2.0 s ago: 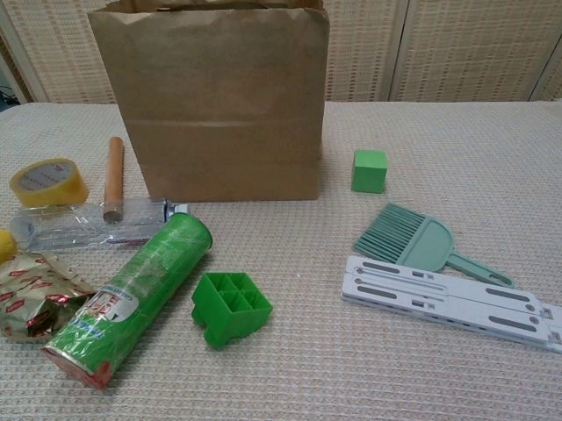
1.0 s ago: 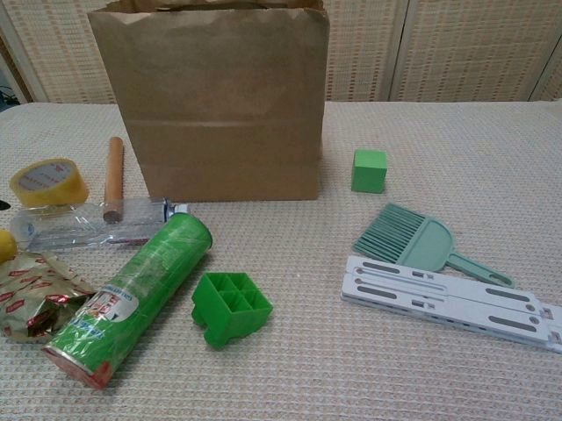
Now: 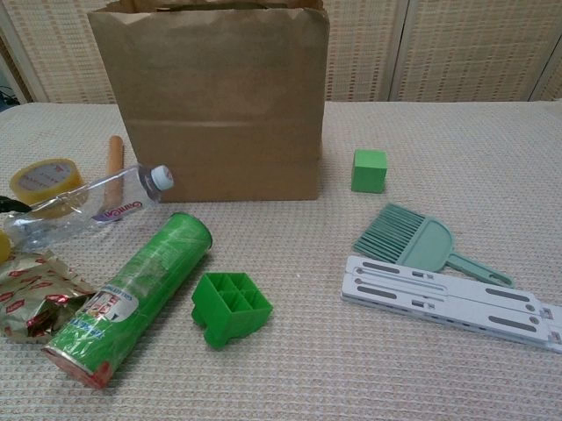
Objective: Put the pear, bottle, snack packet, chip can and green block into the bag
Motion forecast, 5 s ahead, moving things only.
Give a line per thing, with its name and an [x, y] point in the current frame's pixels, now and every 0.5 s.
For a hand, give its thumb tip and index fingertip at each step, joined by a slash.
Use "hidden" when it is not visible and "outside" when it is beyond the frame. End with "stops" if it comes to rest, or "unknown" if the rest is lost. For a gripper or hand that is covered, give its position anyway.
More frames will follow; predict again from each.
clear plastic bottle: [86, 208] [38, 217] [20, 208] stops
left robot hand: [0, 257]/[31, 210] outside outside outside outside outside outside outside outside [206, 18]/[220, 0] outside

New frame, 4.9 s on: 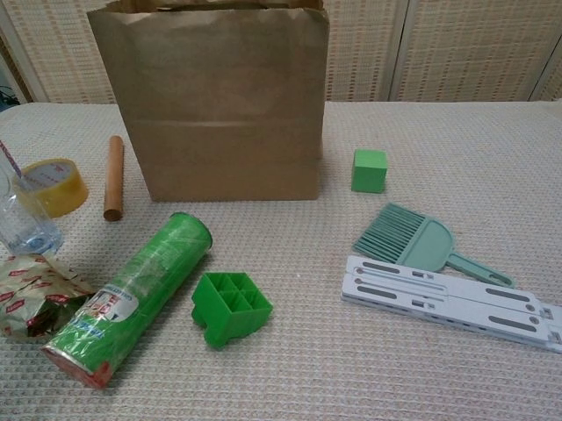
clear plastic bottle: [20, 205] [20, 205] [20, 205] [21, 201] [34, 183] [86, 186] [122, 219] [122, 219] [122, 220] [119, 221] [104, 209]
left robot hand: outside outside outside outside [20, 199]/[29, 161] [60, 171]/[57, 158] [19, 154]/[38, 148] [40, 215]/[69, 168] [96, 239]/[126, 189] [100, 242]/[130, 198] [91, 232]/[120, 191]

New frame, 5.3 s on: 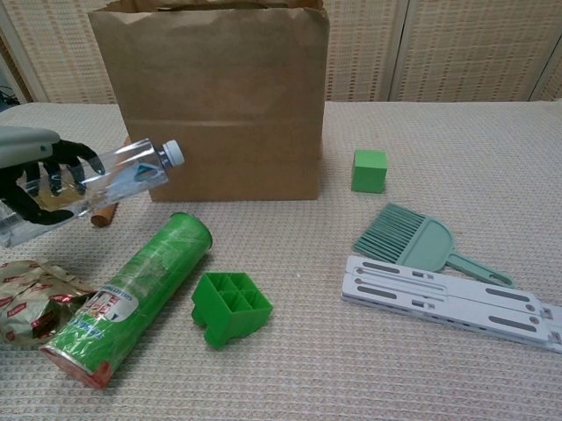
clear plastic bottle: [83, 190] [29, 63] hidden hidden [259, 11] hidden hidden hidden hidden hidden hidden
left robot hand: [73, 214]/[102, 173] outside outside outside [270, 2]/[250, 9] outside outside outside outside outside [1, 344]/[73, 279]

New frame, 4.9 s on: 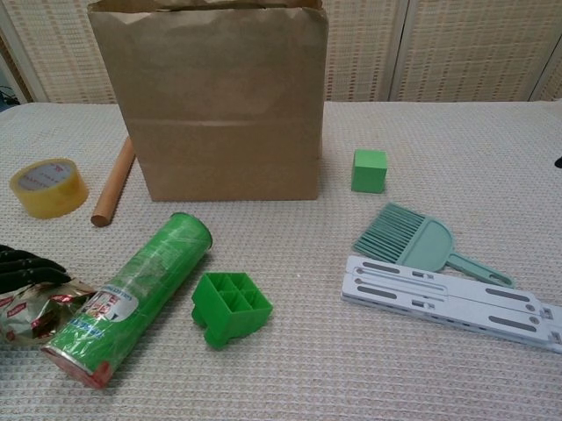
gold foil snack packet: [40, 302] [40, 303] [34, 276] [14, 107] [100, 12] hidden hidden [256, 11] hidden hidden hidden
left robot hand: [0, 344]/[70, 280] [4, 347]/[83, 277] [1, 307]/[47, 246] outside outside outside outside [256, 0]/[281, 9] outside outside outside

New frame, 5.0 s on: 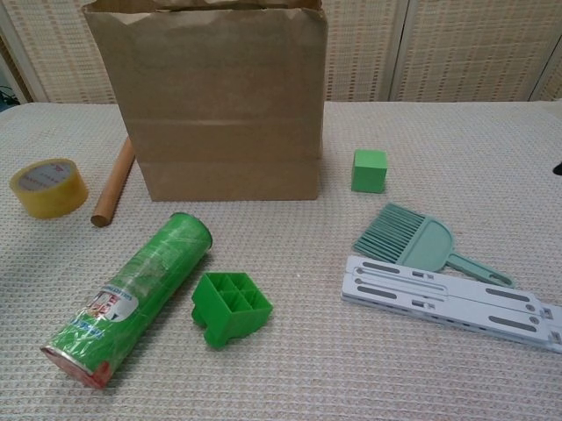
green chip can: [131, 298] [131, 298] [131, 298] [131, 298] [139, 290] [155, 271] [165, 258] [166, 258] [168, 259] [164, 257] [153, 263]
left robot hand: outside [0, 215]/[51, 178] [4, 329]/[106, 331] [46, 349]/[144, 365] [78, 354]/[173, 378] [93, 317]/[186, 340] [107, 278]/[197, 299] [126, 262]/[216, 281] [144, 247]/[229, 264] [137, 235]/[219, 245] [123, 249]/[208, 266]
right robot hand: [560, 209]/[553, 171] [560, 214]/[551, 176] [560, 211]/[552, 174] [560, 214]/[552, 177] [560, 214]/[552, 176] [560, 214]/[551, 176] [560, 216]/[549, 178] [560, 217]/[548, 179] [560, 218]/[547, 181] stops

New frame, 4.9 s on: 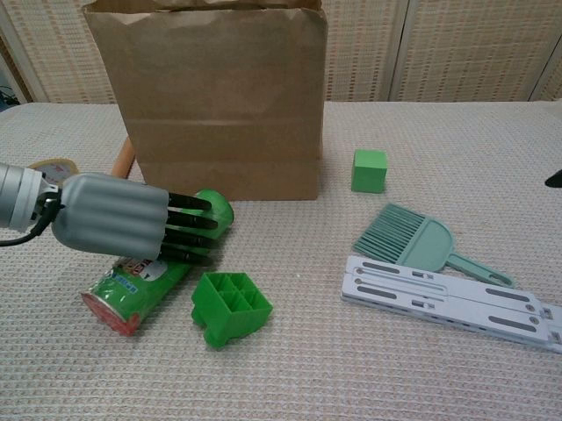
green chip can: [159, 261] [132, 270] [104, 245] [47, 157] [30, 46] hidden hidden [209, 11] [195, 5] [198, 11] hidden
left robot hand: [127, 246]/[212, 262] [104, 261]/[194, 283] [80, 233]/[153, 253] [21, 143]/[94, 155] [0, 11]/[68, 21] outside outside [230, 29]/[246, 4] [211, 0]/[227, 0] [212, 34]/[232, 6] [238, 18]/[246, 0]
right robot hand: [560, 221]/[545, 183] [560, 221]/[544, 183] [560, 218]/[544, 181] [560, 220]/[545, 182] [560, 223]/[544, 185] [560, 231]/[541, 193] stops

